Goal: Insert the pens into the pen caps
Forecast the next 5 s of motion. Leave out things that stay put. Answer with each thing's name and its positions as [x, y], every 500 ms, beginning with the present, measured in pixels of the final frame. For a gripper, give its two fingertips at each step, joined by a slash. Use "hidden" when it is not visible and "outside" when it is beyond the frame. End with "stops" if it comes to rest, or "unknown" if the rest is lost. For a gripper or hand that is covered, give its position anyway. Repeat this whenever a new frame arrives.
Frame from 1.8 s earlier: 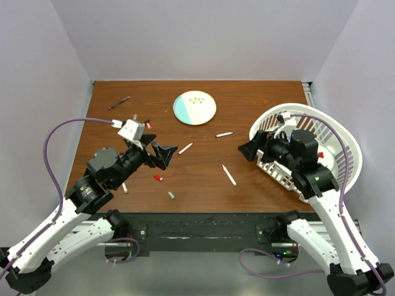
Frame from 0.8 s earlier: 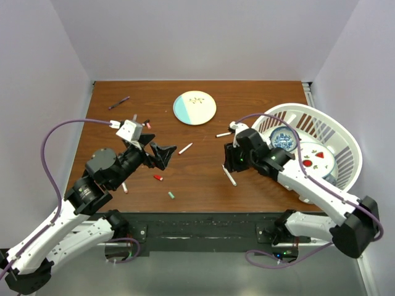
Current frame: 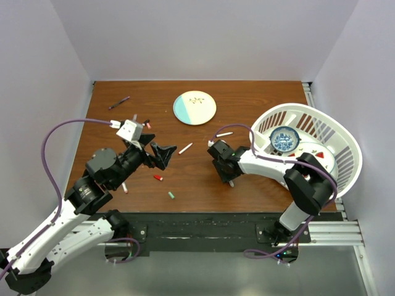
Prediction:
white pen with green tip: [227, 176] [221, 173] [205, 167] [201, 169] [202, 168] [201, 171] [205, 171] [210, 171] [212, 172] stops
robot's left gripper: [155, 135]/[175, 145] [165, 156]/[182, 159] [185, 164]/[199, 166] [199, 161]/[203, 162] [204, 161]/[204, 161] [203, 164]/[204, 164] [193, 162]/[199, 160] [166, 180]/[176, 171] [158, 192]/[166, 183] [164, 197]/[171, 190] [173, 195]/[175, 193]
robot's right gripper: [225, 179]/[230, 177] [222, 176]/[222, 176] [205, 171]/[206, 171] [201, 173]/[202, 173] [199, 182]/[204, 178] [196, 180]/[196, 179] [201, 179]/[202, 178] [207, 180]/[208, 179] [208, 180]/[209, 179] stops

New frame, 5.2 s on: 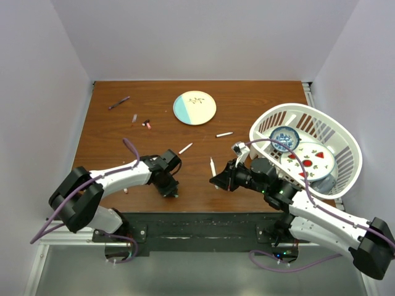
white pen with green tip: [214, 173] [208, 181] [203, 182] [202, 182] [202, 182] [202, 182] [203, 181] [204, 180] [204, 182] [201, 183] [198, 180]
green pen cap: [175, 195] [189, 174] [195, 157] [196, 160] [196, 165] [197, 166] [199, 164] [200, 163] [199, 166] [194, 168] [189, 167]
robot's left gripper: [175, 194]/[175, 194] [191, 170]/[191, 170] [195, 155]/[195, 155] [195, 160]/[195, 160] [196, 166]/[196, 166] [196, 168]/[196, 169] [196, 168]/[198, 173] [200, 160]/[203, 165] [203, 162]/[203, 162] [195, 166]/[195, 166] [192, 164]/[192, 164]
robot's right gripper: [211, 180]/[212, 180] [205, 190]/[206, 190] [199, 191]/[200, 190] [199, 191]/[200, 190] [199, 190]/[200, 189] [197, 189]/[197, 188] [198, 184]/[198, 183] [199, 188]/[200, 187] [200, 190]/[200, 189] [197, 189]/[197, 188] [197, 184]/[198, 183]

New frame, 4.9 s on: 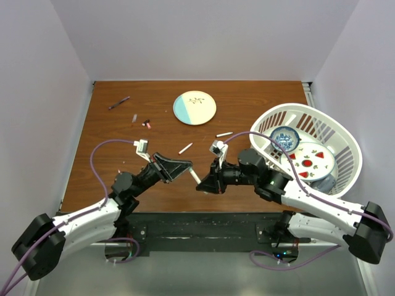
white pen with green tip: [198, 181] [197, 179] [196, 178] [199, 177] [202, 174] [202, 173] [202, 175] [203, 174] [199, 183] [200, 193] [219, 194]
green pen cap: [189, 167] [188, 166] [188, 165] [191, 164] [195, 161] [194, 160] [192, 163] [195, 162] [198, 172] [202, 181] [219, 181]
robot's left gripper: [192, 164]/[192, 165] [191, 165]/[191, 165] [190, 162]/[191, 162] [195, 163]/[195, 163] [198, 158]/[198, 158] [198, 157]/[198, 157] [194, 162]/[194, 162] [200, 157]/[200, 157] [199, 167]/[199, 167] [200, 176]/[203, 176] [192, 159]/[200, 159]
robot's right gripper: [197, 186]/[197, 185] [196, 184]/[197, 183] [195, 182]/[195, 181] [198, 182]/[199, 181] [200, 177]/[201, 176] [199, 175]/[200, 174] [196, 174]/[197, 173] [197, 165]/[199, 161] [219, 176]/[230, 166] [221, 176]/[233, 167] [224, 178]/[236, 169]

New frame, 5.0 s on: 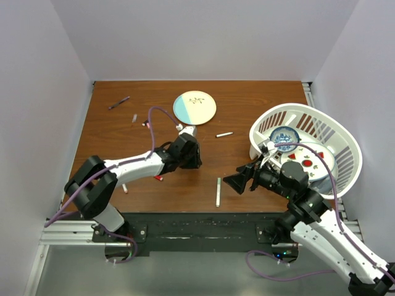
white pen with green tip: [218, 194] [235, 195] [243, 195] stops
green pen cap: [219, 181] hidden hidden hidden hidden hidden [243, 183] [243, 183] [243, 183] hidden hidden
white pen with red tip: hidden [185, 149] [185, 148] [186, 147] [186, 147] [191, 152] [196, 156] [197, 156] [196, 157] [204, 159] [222, 164]
robot's left gripper: [193, 162]/[200, 162] [180, 139]/[189, 142] [179, 144]/[187, 149] [185, 145]/[186, 145] [185, 149]/[186, 149] [191, 150]/[191, 150] [195, 153]/[195, 153] [197, 153]/[197, 153] [196, 155]/[196, 155] [192, 154]/[197, 156] [164, 156]/[173, 157]
robot's right gripper: [224, 178]/[236, 169] [226, 178]/[238, 174] [237, 186]/[252, 188] [239, 189]/[252, 191] [237, 188]/[251, 190] [224, 181]/[240, 181] [202, 168]/[210, 165] [188, 168]/[193, 164] [185, 166]/[188, 165] [192, 167]/[192, 167] [211, 171]/[212, 170]

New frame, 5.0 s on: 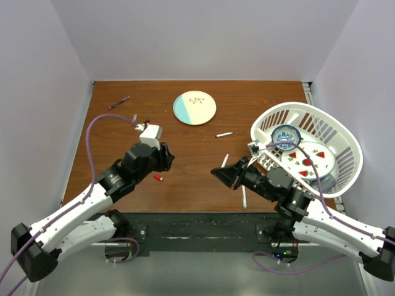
white pen with red tip: [223, 164] [230, 168] [236, 169] [241, 168] [242, 168] [237, 172] [230, 176] [213, 183] [209, 182] stops
red pen cap: [159, 178] hidden hidden hidden hidden hidden [202, 151] [207, 160] [206, 161] [207, 162] [208, 165]
robot's left gripper: [163, 154]/[173, 156] [169, 164]/[171, 174] [160, 173]/[160, 181] [159, 175]/[158, 182] [160, 177]/[160, 179] [177, 177]/[177, 179] [206, 151]/[207, 153] [208, 157]/[208, 159] [206, 157]/[206, 158] [207, 159]/[207, 160] [209, 162]/[209, 163]
robot's right gripper: [212, 170]/[213, 170] [218, 175]/[219, 174] [224, 174]/[225, 174] [229, 173]/[230, 172] [232, 172]/[233, 171] [232, 173]/[232, 172] [219, 184]/[219, 183] [204, 192]/[205, 191] [200, 192]/[200, 191] stops

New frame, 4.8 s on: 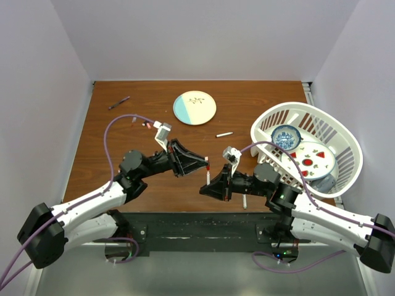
white pen with red tip: [209, 181] [210, 183] [211, 185] [212, 187] [214, 187] [214, 185] [213, 179] [211, 172] [209, 170] [208, 172] [207, 174]
red pen cap: [207, 163] [209, 168] [208, 171] [207, 174] [207, 174] [207, 172] [208, 166] [209, 158] [208, 156] [206, 159] [205, 161]
robot's left gripper: [208, 160]/[208, 162] [210, 166]/[210, 167] [208, 169]/[209, 171] [209, 172]/[209, 174] [209, 175]/[209, 176] [214, 182]/[214, 183] [214, 178]/[214, 182] [212, 170]/[215, 183] [206, 163]/[211, 176] [205, 152]/[210, 166] [212, 162]/[212, 163]
robot's right gripper: [200, 191]/[200, 190] [203, 191]/[203, 190] [204, 193]/[205, 192] [206, 193]/[207, 192] [208, 193]/[209, 192] [209, 189]/[210, 188] [208, 186]/[209, 184] [203, 178]/[204, 177] [200, 174]/[201, 173] [199, 180]/[199, 179] [198, 181]/[199, 180]

